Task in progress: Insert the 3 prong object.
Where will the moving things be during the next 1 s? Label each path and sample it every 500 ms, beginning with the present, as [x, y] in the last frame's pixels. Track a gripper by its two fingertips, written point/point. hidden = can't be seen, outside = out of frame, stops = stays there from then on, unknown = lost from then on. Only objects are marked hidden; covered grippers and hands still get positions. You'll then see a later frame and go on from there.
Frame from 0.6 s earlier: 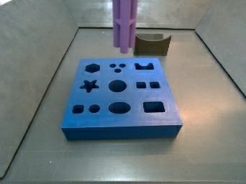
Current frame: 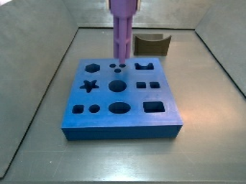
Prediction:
purple three-prong peg: [123, 25] [118, 36] [116, 52]
robot gripper: [108, 9]/[138, 10] [104, 23]/[132, 24] [103, 42]/[129, 42]

